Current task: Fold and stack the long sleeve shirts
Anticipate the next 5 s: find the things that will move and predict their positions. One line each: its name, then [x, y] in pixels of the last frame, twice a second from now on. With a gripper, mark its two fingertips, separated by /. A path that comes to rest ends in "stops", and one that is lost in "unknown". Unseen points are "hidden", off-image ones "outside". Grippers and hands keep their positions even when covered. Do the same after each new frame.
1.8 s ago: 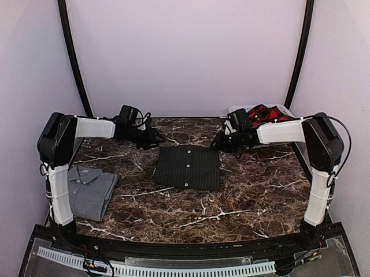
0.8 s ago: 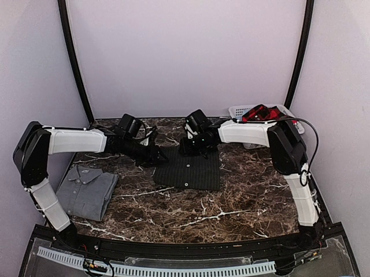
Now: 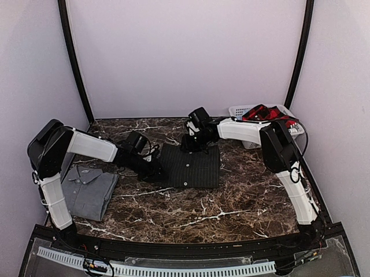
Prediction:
dark pinstriped shirt: [188, 166] [188, 167] [188, 167] [188, 167] [188, 167] [188, 167] [188, 167] [185, 167] [182, 168] [177, 169] [166, 169]
robot's left gripper: [164, 180]/[168, 178] [173, 160]/[177, 157] [189, 174]/[193, 172] [190, 172]/[194, 170] [172, 151]/[176, 148] [155, 161]/[162, 157] [153, 167]/[161, 163] [160, 168]/[164, 167] [165, 170]/[166, 169] [152, 164]/[152, 163] [142, 159]/[143, 159]
robot's right gripper: [181, 149]/[189, 149] [186, 135]/[194, 136] [199, 170]/[205, 172] [205, 174]/[211, 176] [202, 161]/[208, 163] [211, 164]/[217, 166] [211, 164]/[217, 166] [211, 164]/[217, 166] [212, 164]/[218, 165] [202, 163]/[207, 164] [192, 170]/[195, 170]

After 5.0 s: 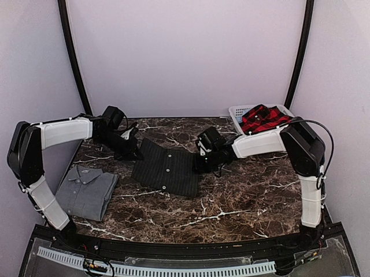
dark pinstriped shirt: [166, 169] [158, 160] [152, 150] [156, 155] [161, 160] [183, 170] [184, 171] [184, 171] [185, 171] stops
robot's left gripper: [142, 159]/[143, 159] [142, 142]/[142, 141] [157, 130]/[157, 129] [170, 136]/[171, 136] [172, 138]/[173, 138] [215, 162]/[224, 159] [165, 147]/[175, 142] [146, 178]/[157, 173] [152, 192]/[160, 190] [154, 194]/[160, 194] [162, 182]/[162, 182]
robot's right gripper: [192, 170]/[195, 170] [182, 171]/[184, 171] [155, 167]/[156, 167] [152, 166]/[154, 167] [177, 156]/[180, 159] [224, 133]/[232, 138] [215, 165]/[225, 167] [210, 175]/[220, 175] [213, 183]/[223, 183] [213, 187]/[222, 187] [213, 186]/[214, 186]

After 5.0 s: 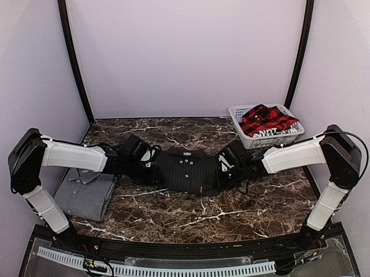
dark pinstriped shirt: [188, 171] [190, 178] [192, 182] [192, 182] [192, 182] [192, 181] [192, 181] [194, 179] [196, 179] [195, 178] [191, 175]
robot's left gripper: [162, 182]/[162, 182] [152, 193]/[159, 194] [149, 170]/[157, 168] [163, 165]/[168, 164] [166, 164]/[168, 163] [168, 161]/[169, 161] [168, 161]/[169, 161] [172, 155]/[172, 155] [173, 163]/[176, 162] [167, 151]/[173, 150] [162, 155]/[168, 154]
robot's right gripper: [213, 186]/[214, 186] [218, 193]/[221, 193] [218, 176]/[227, 178] [217, 166]/[224, 167] [216, 165]/[220, 166] [217, 162]/[217, 162] [219, 161]/[219, 161] [226, 158]/[226, 158] [230, 172]/[230, 172] [218, 162]/[218, 162] [211, 156]/[218, 156]

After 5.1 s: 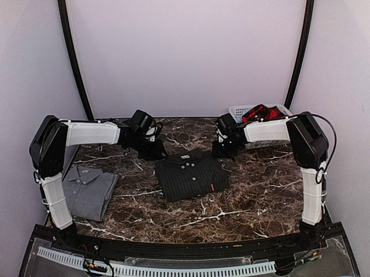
dark pinstriped shirt: [191, 175] [192, 175] [192, 176] [192, 177] [192, 177] [197, 178] [209, 179] [221, 180] [225, 180] stops
grey button-up shirt: [86, 192] [86, 192] [86, 192] [86, 192] [86, 192] [86, 192] [86, 192] [86, 192] [86, 192] [86, 192] [101, 189]
robot's left gripper: [162, 158]/[168, 157] [169, 168]/[173, 167] [166, 185]/[170, 183] [161, 178]/[166, 177] [150, 162]/[155, 160] [137, 161]/[142, 160] [120, 170]/[126, 169] [102, 181]/[110, 179] [106, 184]/[115, 182] [109, 186]/[114, 185] [124, 180]/[125, 180]
robot's right gripper: [213, 155]/[221, 155] [211, 157]/[218, 157] [214, 178]/[219, 179] [218, 174]/[229, 175] [216, 176]/[224, 177] [218, 178]/[218, 178] [242, 182]/[242, 182] [251, 181]/[256, 181] [253, 157]/[268, 160] [254, 147]/[274, 152] [257, 141]/[277, 147]

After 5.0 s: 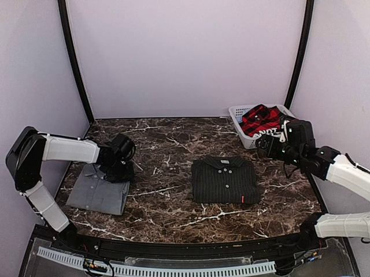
dark pinstriped shirt: [225, 180] [225, 180] [225, 180] [225, 180] [225, 180] [225, 180] [225, 180] [225, 180] [225, 179] [225, 177] [223, 166]
grey button-up shirt: [101, 189] [132, 179] [155, 172] stops
robot's left gripper: [127, 179]/[128, 179] [163, 167]/[164, 167] [181, 160]/[183, 160] [184, 153]/[196, 148] [184, 157]/[197, 152] [189, 179]/[202, 177] [193, 180]/[205, 179] [199, 180]/[203, 179] [203, 178]/[204, 178] [203, 174]/[205, 174] [203, 160]/[204, 160]
robot's right gripper: [257, 141]/[277, 147] [253, 144]/[274, 149] [253, 147]/[273, 151] [253, 147]/[274, 151] [249, 154]/[269, 157] [247, 170]/[264, 173] [247, 179]/[259, 181] [244, 178]/[251, 179] [247, 179]/[247, 179] [246, 171]/[246, 171] [243, 159]/[243, 159]

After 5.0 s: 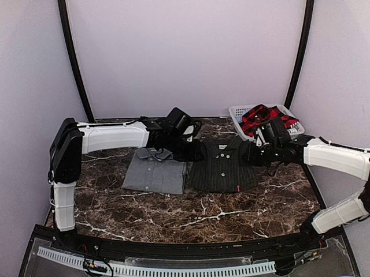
dark pinstriped shirt: [223, 166] [202, 156] [172, 158] [158, 163] [153, 166] stops
robot's left gripper: [202, 159]/[203, 159] [183, 146]/[184, 145] [153, 147]/[154, 147] [135, 151]/[136, 150] [132, 165]/[136, 164] [122, 162]/[133, 159] [134, 149]/[149, 147] [171, 174]/[187, 174] [182, 188]/[198, 188] [191, 194]/[207, 195] [199, 182]/[216, 184]
robot's right gripper: [242, 158]/[243, 158] [224, 149]/[224, 149] [191, 152]/[192, 152] [174, 158]/[174, 159] [179, 164]/[180, 164] [185, 162]/[194, 163] [194, 148]/[209, 150] [210, 140]/[232, 143] [215, 145]/[237, 147] [217, 147]/[239, 149] [218, 147]/[241, 149]

